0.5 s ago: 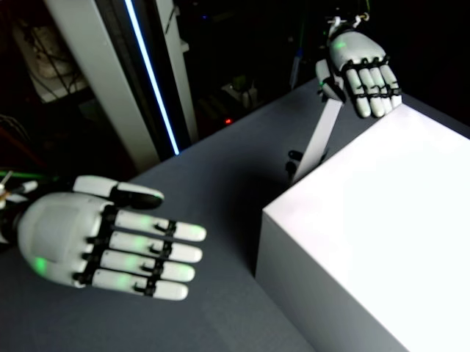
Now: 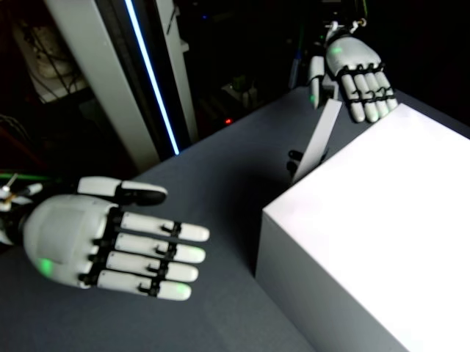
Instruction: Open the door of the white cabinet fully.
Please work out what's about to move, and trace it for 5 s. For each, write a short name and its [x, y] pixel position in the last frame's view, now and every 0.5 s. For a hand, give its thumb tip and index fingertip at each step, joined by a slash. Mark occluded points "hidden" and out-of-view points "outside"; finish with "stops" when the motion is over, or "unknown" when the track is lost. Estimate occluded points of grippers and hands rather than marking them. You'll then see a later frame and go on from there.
white cabinet door: [312, 151] [305, 152] [297, 152] [283, 155] [246, 168] [231, 176] [227, 179] [224, 181] [221, 183] stops
left robot hand: [166, 195]/[209, 235] [165, 197]/[208, 235] [165, 199]/[208, 236] [165, 200]/[207, 237] [167, 201]/[209, 237] [166, 203]/[209, 239] [167, 205]/[210, 239] [168, 207]/[210, 241] [168, 208]/[210, 243] [167, 208]/[208, 244] [164, 208]/[203, 244]
right robot hand: [315, 108]/[359, 122] [304, 112]/[340, 129] [292, 116]/[321, 136] [280, 121]/[302, 144] [265, 127]/[278, 153] [245, 136]/[248, 160] [229, 140]/[230, 160] [226, 140]/[225, 158] [242, 134]/[241, 155] [265, 125]/[272, 145] [322, 102]/[363, 111]

